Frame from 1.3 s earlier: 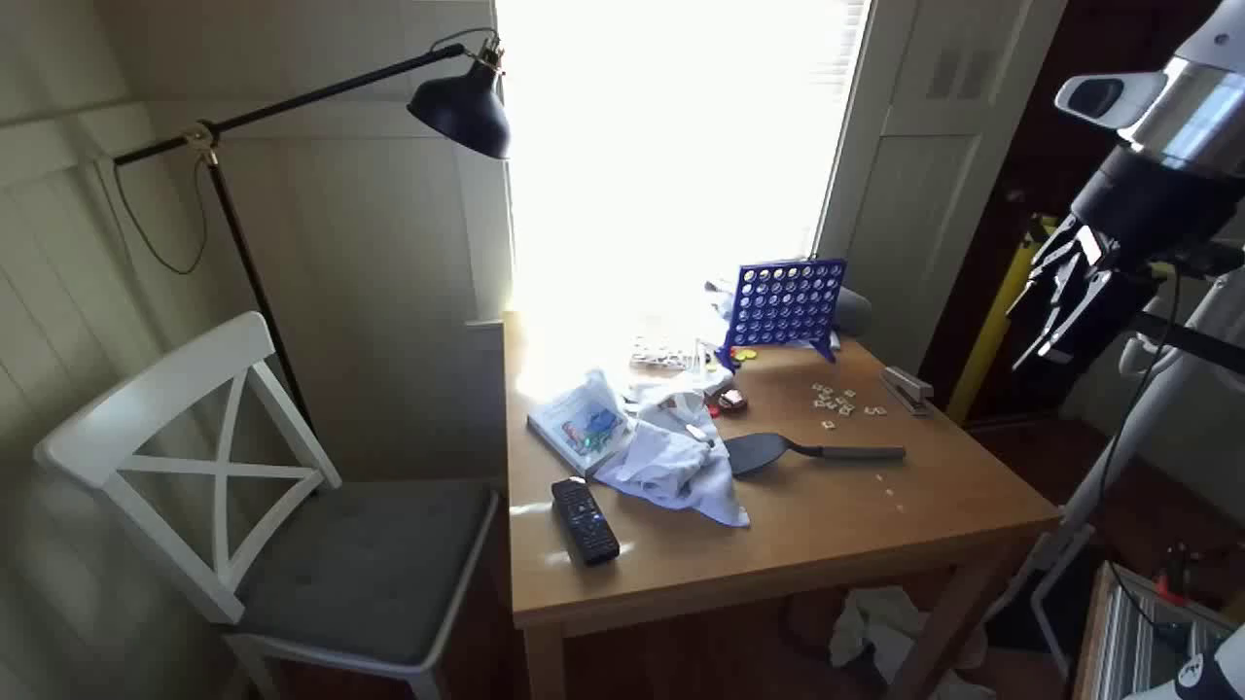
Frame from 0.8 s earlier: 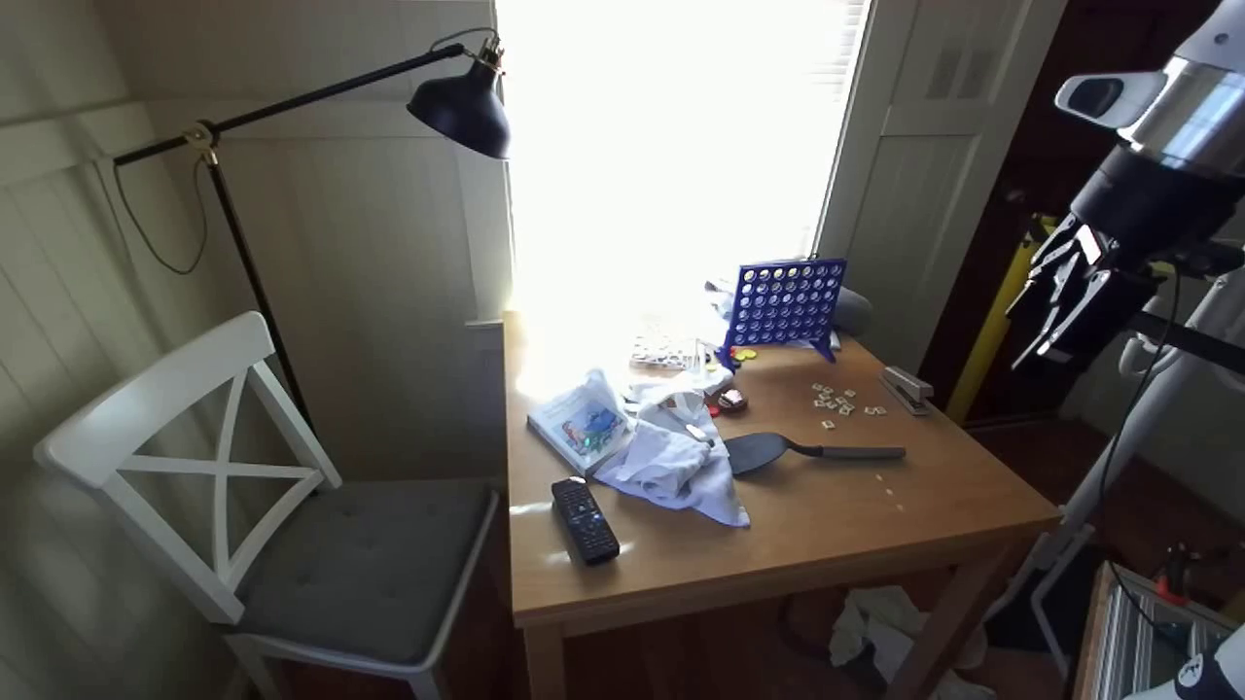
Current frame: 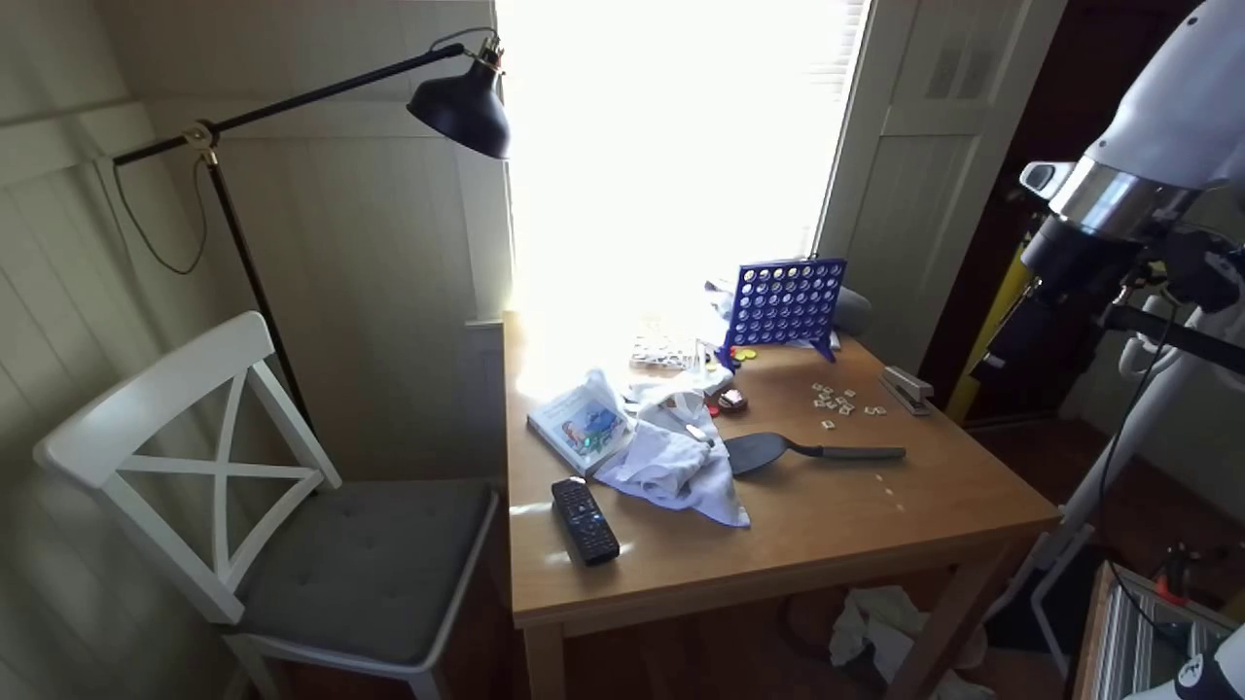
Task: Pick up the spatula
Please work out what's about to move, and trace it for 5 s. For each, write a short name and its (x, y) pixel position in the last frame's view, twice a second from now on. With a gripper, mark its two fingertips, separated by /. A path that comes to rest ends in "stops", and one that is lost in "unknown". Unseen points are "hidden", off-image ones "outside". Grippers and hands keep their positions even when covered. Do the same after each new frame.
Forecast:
gripper: (1000, 348)/(981, 376) (1014, 366)/(1000, 386) (1013, 367)/(1002, 388) (960, 386)/(966, 416) (917, 397)/(927, 433) (896, 388)/(904, 424) (844, 398)/(853, 430) (817, 418)/(827, 447) (798, 419)/(805, 447) (792, 426)/(795, 438) (797, 428)/(805, 453)

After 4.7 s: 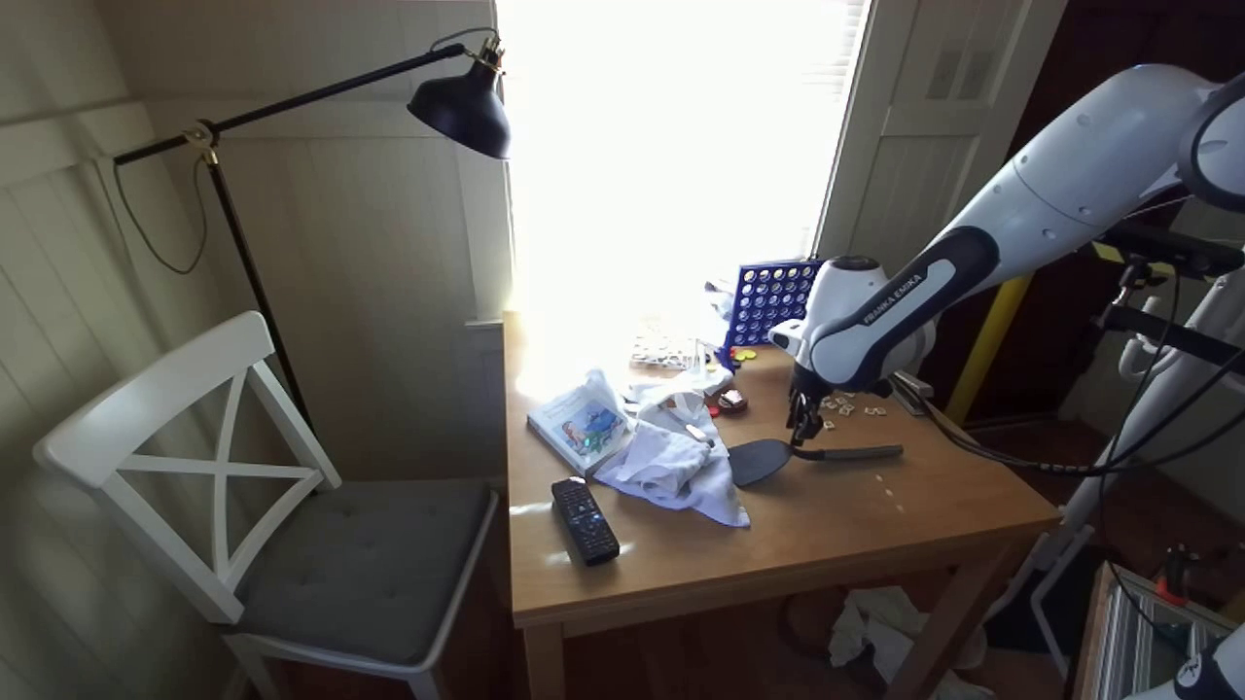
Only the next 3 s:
gripper: (793, 427)/(797, 443) (807, 412)/(816, 446) (815, 426)/(834, 461) (801, 445)/(819, 474) (805, 455)/(811, 466) (806, 448)/(806, 449) (808, 423)/(813, 433)

